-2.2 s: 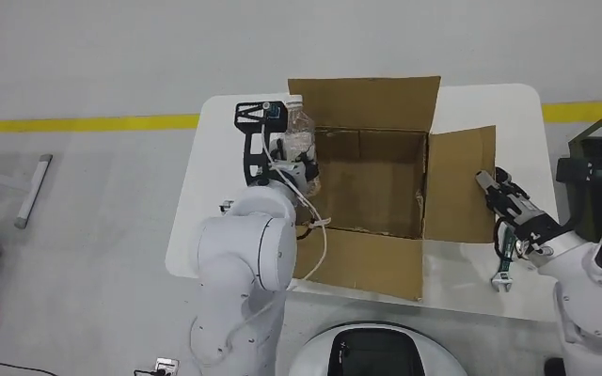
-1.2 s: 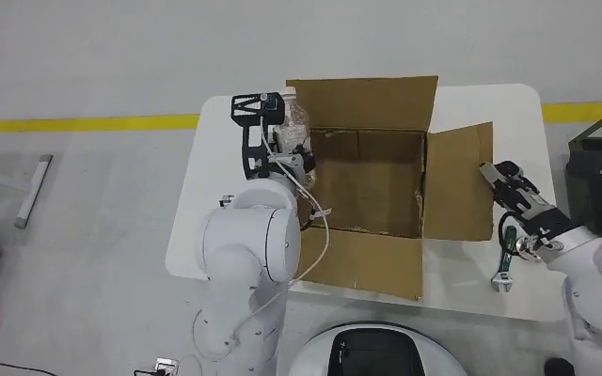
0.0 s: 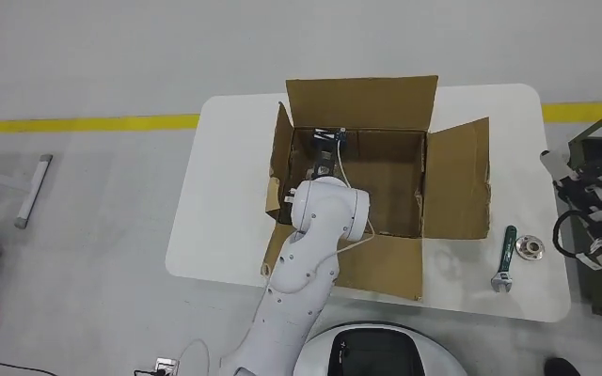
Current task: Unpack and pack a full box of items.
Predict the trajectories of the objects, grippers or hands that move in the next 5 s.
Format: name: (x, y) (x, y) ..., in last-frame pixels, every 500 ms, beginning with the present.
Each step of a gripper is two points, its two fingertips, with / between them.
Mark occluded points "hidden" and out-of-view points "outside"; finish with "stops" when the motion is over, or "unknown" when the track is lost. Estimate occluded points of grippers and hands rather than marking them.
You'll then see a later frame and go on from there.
green-handled adjustable wrench: (505, 260) (505, 260) (505, 260) (505, 260) (505, 260) (505, 260) (505, 260) (502, 259) (497, 256) (505, 234) (502, 202)
robot's left gripper: (305, 180)/(339, 186) (290, 170)/(352, 183) (273, 163)/(347, 176) (262, 161)/(339, 171) (262, 161)/(339, 171) (262, 161)/(339, 171) (262, 161)/(339, 171) (262, 161)/(339, 171) (262, 161)/(339, 171) (262, 161)/(339, 171) (237, 158)/(316, 161)
robot's right gripper: (541, 154)/(582, 167) (532, 195)/(600, 209) (519, 215)/(595, 223) (492, 243)/(564, 257) (491, 240)/(560, 259) (485, 247)/(524, 259) (484, 248)/(522, 261) (484, 248)/(517, 260) (501, 251)/(502, 251) (500, 234)/(501, 235) (513, 189)/(514, 190)

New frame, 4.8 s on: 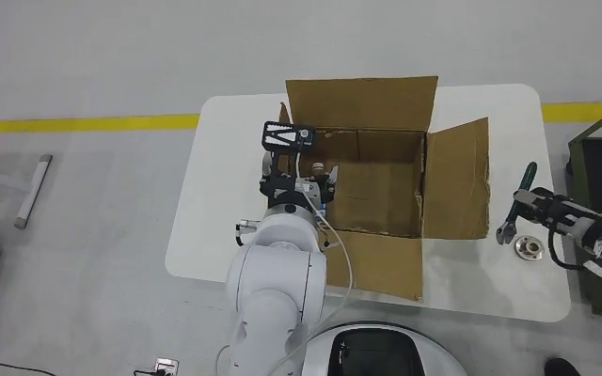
green-handled adjustable wrench: (516, 205) (481, 196) (387, 185) (377, 190) (367, 195) (357, 200) stops
robot's left gripper: (262, 161)/(339, 171) (179, 170)/(260, 153) (142, 188)/(220, 159) stops
robot's right gripper: (517, 196)/(518, 196) (479, 187)/(479, 187) (386, 178)/(387, 179) (356, 175)/(357, 175) (327, 176)/(368, 181) (425, 133)/(468, 143) (578, 181)/outside (519, 236)/(598, 245) (525, 243)/(566, 247) (515, 245)/(565, 251) (520, 246)/(556, 250)

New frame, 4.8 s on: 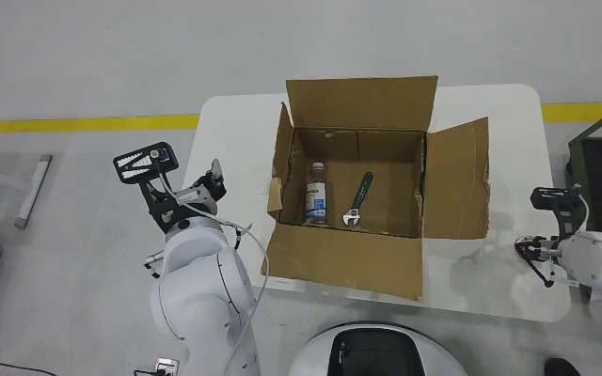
round metal flange: (530, 248) (531, 246) (530, 219) (494, 174) (427, 171) (380, 190) (377, 194) (375, 198) stops
robot's right gripper: (520, 246)/(557, 250) (521, 245)/(550, 249) (527, 235)/(536, 236) (505, 165)/(513, 166) (406, 178)/(414, 177) (378, 188)/(385, 187) (373, 195)/(380, 193) (350, 182)/(391, 176) (542, 94)/(547, 99) (517, 158)/(518, 159) (413, 186)/(413, 186)

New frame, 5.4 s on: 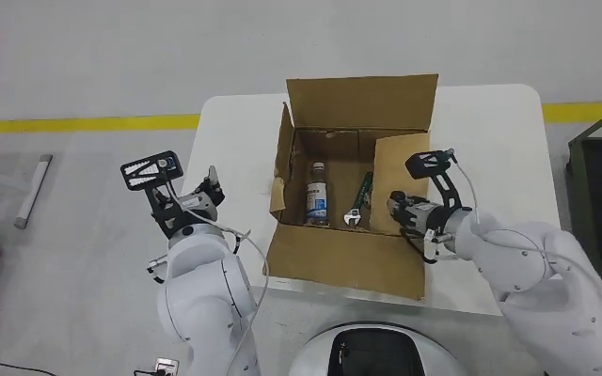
brown cardboard box: (356, 183) (356, 183) (356, 183) (356, 183) (353, 186) (351, 197) (351, 200) (351, 200) (352, 193) (355, 180) (354, 180)
robot's left gripper: (146, 193)/(218, 169) (238, 156)/(239, 156) (287, 173)/(288, 173) (306, 186)/(307, 186) (299, 185)/(300, 186) (277, 181)/(293, 185) (199, 197)/(268, 203) (185, 226)/(249, 241) (224, 232)/(277, 269) (226, 206)/(288, 234) (238, 191)/(303, 210)
robot's right gripper: (386, 203)/(386, 203) (484, 153)/(484, 153) (482, 134)/(482, 135) (458, 84)/(458, 84) (415, 77)/(415, 78) (412, 102)/(412, 102) (403, 150)/(404, 150) (396, 160)/(397, 160) (397, 159)/(397, 159) (440, 131)/(441, 131) (468, 135)/(468, 135)

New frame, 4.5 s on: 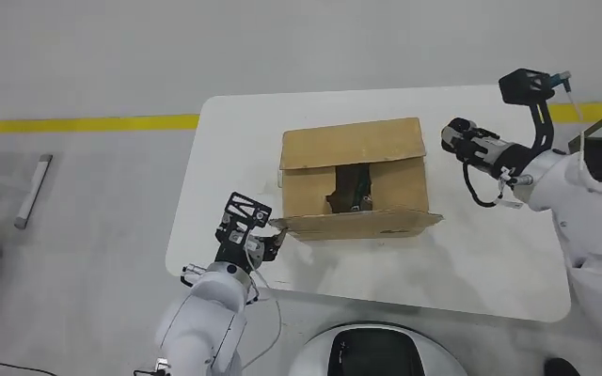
robot's left gripper: (226, 206)/(288, 234) (238, 191)/(303, 210) (250, 191)/(312, 208) (245, 192)/(308, 205) (241, 190)/(304, 203) (202, 176)/(274, 177) (183, 184)/(249, 185) (218, 182)/(272, 194) (228, 176)/(283, 190) (226, 165)/(287, 175) (213, 172)/(273, 178)
robot's right gripper: (440, 131)/(441, 131) (468, 135)/(468, 135) (461, 126)/(461, 126) (384, 145)/(385, 145) (374, 156)/(375, 156) (374, 158)/(375, 158) (377, 157)/(377, 157) (379, 156)/(379, 155) stops

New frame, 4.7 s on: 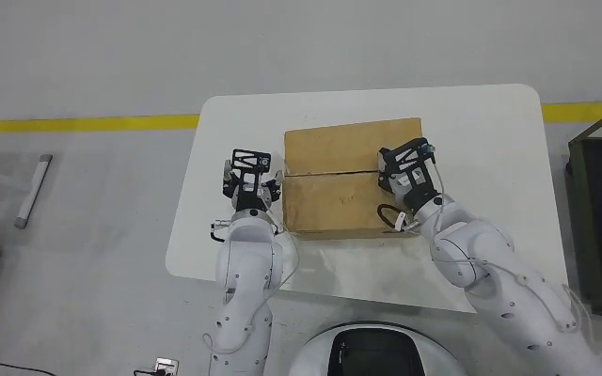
robot's left gripper: (221, 166)/(283, 175) (214, 178)/(271, 186) (232, 173)/(285, 190) (225, 168)/(282, 176) (220, 166)/(280, 171) (224, 156)/(287, 164) (231, 151)/(297, 161) (209, 163)/(273, 165) (201, 166)/(266, 168) (196, 176)/(261, 175) (195, 189)/(256, 188)
robot's right gripper: (377, 154)/(377, 153) (376, 152)/(376, 152) (374, 149)/(374, 149) (376, 147)/(376, 147) (375, 149)/(376, 148) (376, 148)/(376, 148) (376, 148)/(377, 147) (373, 140)/(374, 140) (356, 148)/(361, 146) (324, 150)/(324, 150) (290, 165)/(290, 165)

